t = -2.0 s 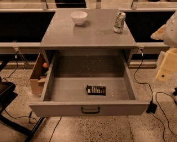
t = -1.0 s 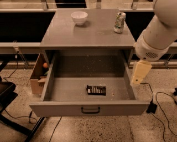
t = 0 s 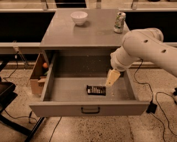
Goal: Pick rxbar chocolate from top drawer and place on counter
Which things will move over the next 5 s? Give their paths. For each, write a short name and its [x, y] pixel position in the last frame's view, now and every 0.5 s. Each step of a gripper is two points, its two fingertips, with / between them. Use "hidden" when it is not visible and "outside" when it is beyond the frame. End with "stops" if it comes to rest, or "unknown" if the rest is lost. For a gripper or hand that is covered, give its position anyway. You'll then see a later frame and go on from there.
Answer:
robot gripper with yellow fingers: [108, 86]/[108, 75] [103, 86]/[103, 76] [97, 88]/[97, 78] [98, 93]/[98, 83] [97, 98]/[97, 87] [94, 102]/[95, 89] [93, 102]/[93, 89] stops

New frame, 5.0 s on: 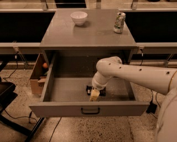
black rxbar chocolate bar: [96, 91] [96, 91] [96, 91] [96, 91] [96, 91] [96, 91] [96, 91] [96, 91] [97, 91] [103, 81] [110, 70]
robot gripper with yellow fingers: [92, 102]/[93, 89] [92, 102]/[93, 89] [92, 102]/[93, 89] [93, 102]/[93, 89] [94, 102]/[94, 89] [93, 102]/[94, 89] [91, 98]/[92, 88] [91, 97]/[92, 90] [91, 95]/[91, 92] [97, 84]/[97, 81] [103, 74]/[103, 70]

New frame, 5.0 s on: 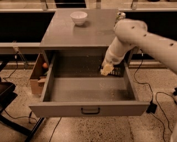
black rxbar chocolate bar: [110, 70] [109, 65] [109, 60] [107, 53] [107, 43] [107, 36] [105, 37] [98, 31] [93, 30] [88, 32] [84, 34]
robot gripper with yellow fingers: [103, 74]/[103, 70] [103, 68]/[102, 65] [102, 62]/[102, 59] [100, 55]/[100, 52] [99, 45]/[99, 42] [100, 37]/[99, 34] [97, 38]/[97, 35] [92, 32]/[92, 29] [87, 31]/[87, 28] [83, 33]/[83, 30] [78, 34]/[78, 31]

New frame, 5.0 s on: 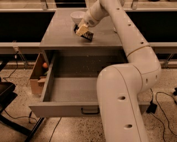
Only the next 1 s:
black rxbar chocolate bar: [84, 34] [83, 36] [83, 39]
robot gripper with yellow fingers: [78, 34]/[78, 31] [78, 38]/[77, 31] [77, 41]/[77, 30]

